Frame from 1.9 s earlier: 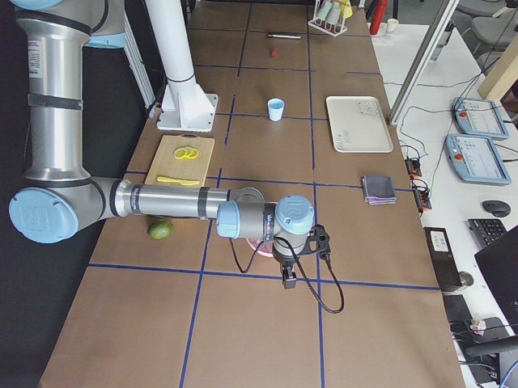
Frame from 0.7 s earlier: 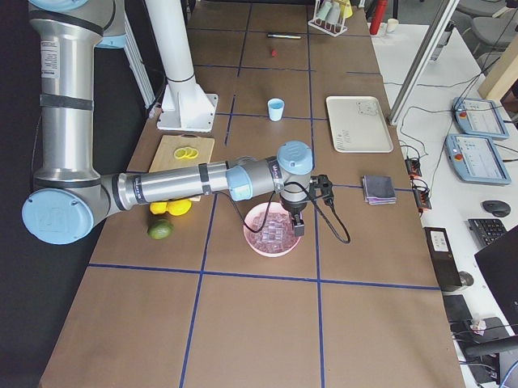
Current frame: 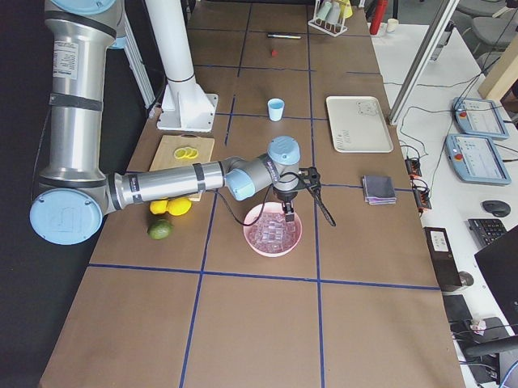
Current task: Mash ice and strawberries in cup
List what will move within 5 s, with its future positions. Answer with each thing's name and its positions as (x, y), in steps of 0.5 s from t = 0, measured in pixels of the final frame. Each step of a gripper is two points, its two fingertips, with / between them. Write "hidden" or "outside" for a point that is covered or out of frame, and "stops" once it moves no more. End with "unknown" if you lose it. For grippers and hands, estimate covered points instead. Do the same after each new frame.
clear ice cube: (274, 229) (274, 229) (274, 229) (274, 229) (275, 226) (276, 223) (280, 195) (285, 159) (290, 122) (283, 101) (277, 94)
robot's right gripper: (285, 200)/(289, 220) (278, 205)/(282, 223) (272, 210)/(275, 226) (269, 217)/(272, 231) (269, 221)/(271, 229) (271, 221)/(272, 226) (278, 204)/(280, 209) (296, 164)/(297, 169) (294, 121)/(294, 125) (283, 100)/(283, 103) (277, 91)/(276, 95)

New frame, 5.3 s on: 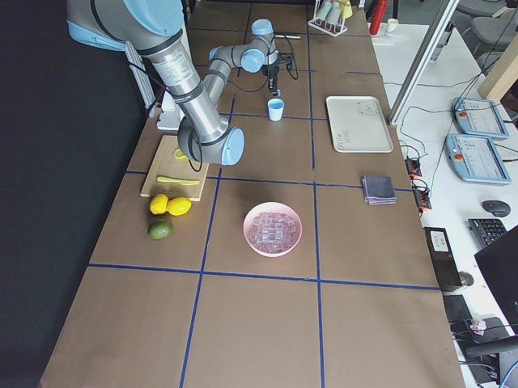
robot's right gripper: (276, 93)/(275, 96) (273, 99)/(272, 103) (271, 96)/(270, 106) (278, 100)/(278, 113) (292, 128)/(297, 143) (287, 171)/(295, 189) (268, 203)/(277, 222) (265, 219)/(273, 239) (263, 225)/(270, 243) (262, 227)/(267, 243) (262, 232)/(265, 241)

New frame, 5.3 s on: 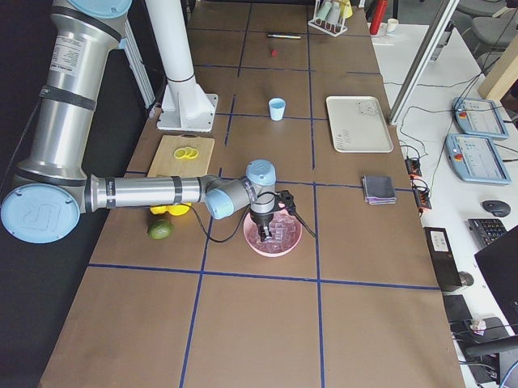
clear ice cube: (267, 239) (272, 222) (277, 186) (282, 148) (285, 115) (281, 109) (278, 104) (275, 100) hidden hidden hidden
robot's right gripper: (262, 235)/(264, 240) (267, 220)/(269, 226) (287, 180)/(287, 185) (290, 139)/(290, 143) (285, 111)/(284, 114) (280, 99)/(279, 103) (276, 99)/(275, 102) (276, 98)/(274, 104) (277, 94)/(274, 106) (283, 110)/(284, 124) (290, 148)/(295, 164)

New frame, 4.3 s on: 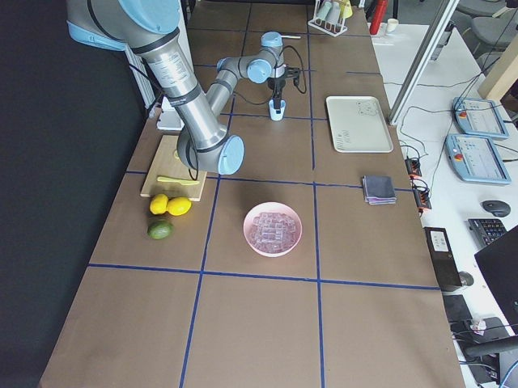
clear ice cube: (281, 238) (281, 238) (281, 238) (281, 238) (281, 238) (281, 238) (281, 238) (281, 236) (285, 213) (289, 190) (292, 167)
robot's right gripper: (280, 101)/(279, 113) (288, 131)/(292, 146) (287, 172)/(294, 190) (277, 205)/(285, 225) (277, 221)/(284, 239) (277, 224)/(282, 240) (275, 226)/(280, 240) (275, 231)/(278, 240) (275, 231)/(276, 237) (281, 204)/(282, 209) (290, 162)/(291, 167)

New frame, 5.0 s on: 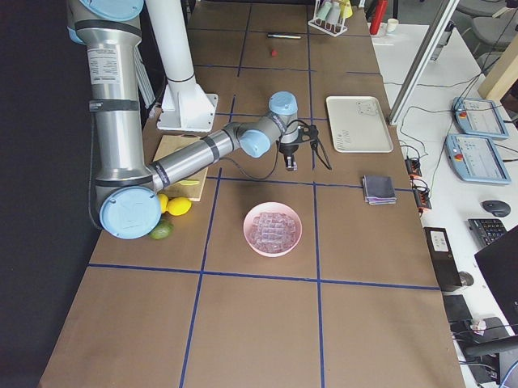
clear ice cube: (292, 168) (288, 142) (284, 116) (281, 95) hidden hidden hidden hidden hidden hidden hidden
robot's left gripper: outside outside outside outside outside outside outside outside outside outside (300, 0)/(297, 6)
robot's right gripper: (290, 164)/(291, 169) (290, 129)/(290, 133) (287, 100)/(286, 104) (278, 95)/(277, 99) (275, 99)/(274, 102) (276, 93)/(273, 105) (291, 103)/(291, 117) (311, 135)/(317, 152) (300, 192)/(312, 212) (271, 234)/(278, 261) (265, 236)/(270, 264)

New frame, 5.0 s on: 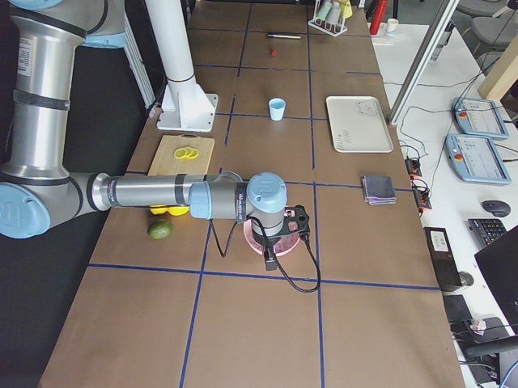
red strawberry: (274, 53) (274, 53) (274, 53) (274, 53) (274, 53) (274, 53) (275, 53) (277, 54) (279, 55) (284, 65) (282, 80)
robot's left gripper: outside/(297, 5) (294, 23)/(292, 30) (282, 40)/(280, 48) (274, 46)/(272, 54) (274, 47)/(272, 55) (274, 48)/(272, 55) (273, 52)/(272, 55) (273, 52)/(272, 55) (277, 54)/(276, 57) (286, 63)/(285, 66) (281, 79)/(282, 83)

